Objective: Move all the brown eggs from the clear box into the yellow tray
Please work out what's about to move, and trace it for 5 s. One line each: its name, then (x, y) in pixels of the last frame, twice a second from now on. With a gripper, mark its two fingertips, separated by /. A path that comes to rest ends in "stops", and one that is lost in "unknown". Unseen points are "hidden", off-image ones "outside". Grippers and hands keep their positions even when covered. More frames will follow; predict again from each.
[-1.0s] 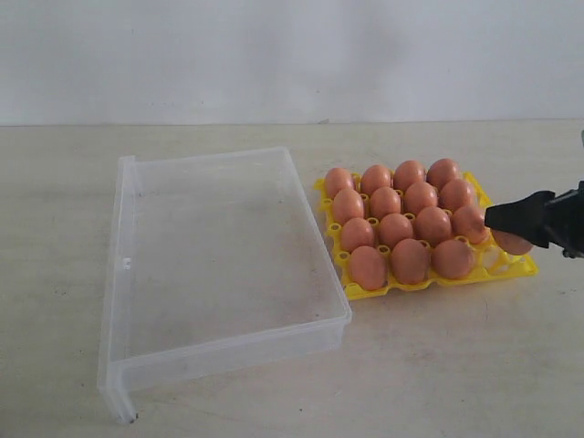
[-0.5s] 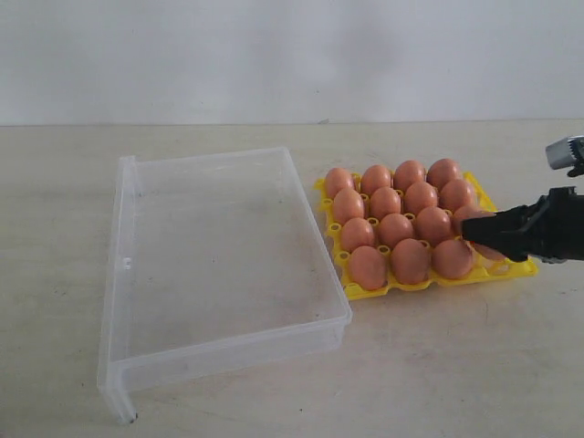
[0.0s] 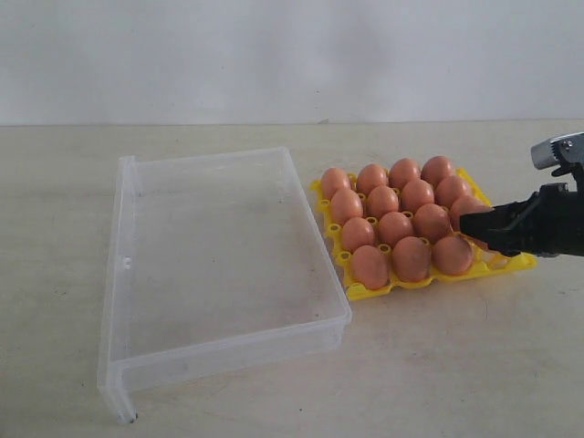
brown egg: (487, 235) (483, 232) (482, 229) (477, 214) (484, 229) (491, 245) stops
robot's right gripper: (463, 223)/(490, 215) (458, 220)/(484, 211) (457, 220)/(483, 209) (458, 210)/(484, 201) (452, 212)/(490, 199) (467, 133)/(468, 133) outside outside outside outside outside

